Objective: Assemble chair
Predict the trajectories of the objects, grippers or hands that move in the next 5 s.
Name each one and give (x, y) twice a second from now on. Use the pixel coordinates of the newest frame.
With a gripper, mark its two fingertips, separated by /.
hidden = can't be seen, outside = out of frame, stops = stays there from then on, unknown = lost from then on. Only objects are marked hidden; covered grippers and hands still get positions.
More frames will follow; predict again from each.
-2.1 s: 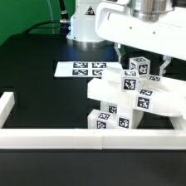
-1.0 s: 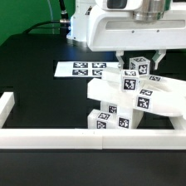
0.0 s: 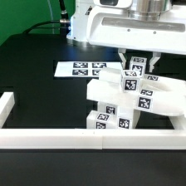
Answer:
white cube nut with markers: (131, 81) (131, 81) (132, 82) (133, 82) (127, 81) (123, 79) stops
white chair backrest: (144, 93) (144, 93) (145, 94) (146, 95) (144, 96) (142, 96) (141, 95) (141, 95) (141, 95) (141, 95) (139, 95)
white chair seat: (115, 112) (115, 112) (115, 113) (116, 113) (117, 111) (117, 109) (117, 110) (117, 110) (117, 110) (117, 110) (115, 110)
gripper: (130, 68)/(145, 70) (131, 67)/(145, 71) (131, 66)/(142, 72) (134, 67)/(140, 73) (139, 67)/(141, 73) (138, 65)/(143, 76) (133, 64)/(150, 77) (127, 66)/(154, 76) (124, 68)/(156, 74) (124, 69)/(153, 73) (131, 70)/(145, 72)

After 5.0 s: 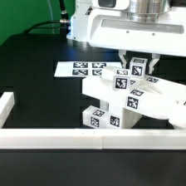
white cube nut with markers: (138, 68) (139, 67) (140, 68) (141, 68) (142, 68) (142, 68) (142, 68) (142, 68) (142, 68) (141, 68) (139, 68)
white cube nut with markers: (121, 80) (121, 80) (120, 79) (118, 77) (116, 76) (116, 76) (116, 76) (116, 76) (116, 76) (115, 76) (114, 76)
white chair seat: (115, 110) (115, 109) (115, 109) (117, 108) (118, 107) (118, 107) (118, 107) (118, 107) (118, 107) (117, 107) (116, 107)
gripper: (131, 70)/(145, 72) (132, 69)/(145, 73) (134, 69)/(144, 73) (138, 68)/(144, 74) (135, 65)/(147, 77) (128, 66)/(152, 77) (124, 68)/(155, 75) (122, 70)/(156, 74) (125, 71)/(151, 72) (131, 71)/(145, 72) (132, 70)/(145, 73)

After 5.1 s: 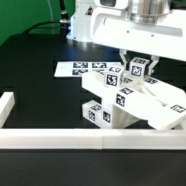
white cube nut with markers: (139, 68) (140, 67) (144, 68) (148, 68) (149, 68) stops
white cube nut with markers: (114, 76) (113, 75) (113, 72) (114, 69) (114, 67) (114, 67) stops
white chair backrest: (137, 95) (136, 95) (136, 95) (137, 94) (135, 92) (134, 91) stops
white chair seat: (115, 107) (116, 106) (122, 104) (128, 101) (130, 100) stops
gripper: (132, 70)/(145, 73) (134, 69)/(145, 74) (137, 69)/(145, 74) (144, 68)/(148, 74) (146, 67)/(149, 75) (141, 65)/(155, 78) (137, 66)/(162, 77) (139, 67)/(171, 74) (139, 69)/(172, 72) (138, 71)/(161, 72) (142, 71)/(156, 72)

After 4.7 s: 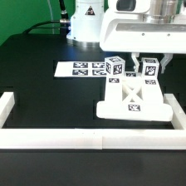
white cube nut with markers: (115, 66) (115, 66) (116, 66) (117, 64) (119, 63) (120, 62) (120, 62) (120, 62) (120, 62) (120, 61) (121, 60)
white chair backrest: (134, 91) (133, 91) (132, 90) (129, 89) (126, 88) (124, 87) (124, 87) (124, 87) (124, 87) (123, 87) (123, 85)
white chair seat: (131, 99) (131, 99) (132, 99) (133, 99) (134, 98) stops
gripper: (143, 71)/(156, 72) (143, 71)/(156, 72) (143, 70)/(156, 73) (145, 69)/(156, 74) (147, 69)/(156, 74) (139, 66)/(164, 77) (137, 68)/(169, 74) (138, 71)/(170, 71) (139, 72)/(166, 70) (145, 72)/(158, 71) (145, 71)/(158, 72)

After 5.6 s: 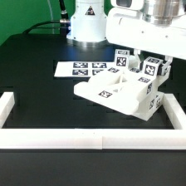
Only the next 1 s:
white cube nut with markers: (152, 67) (151, 67) (148, 66)
white cube nut with markers: (122, 59) (123, 57) (125, 52)
white chair backrest: (122, 84) (121, 82) (117, 77)
gripper: (146, 70)/(159, 73) (147, 69)/(158, 74) (145, 68)/(153, 73)

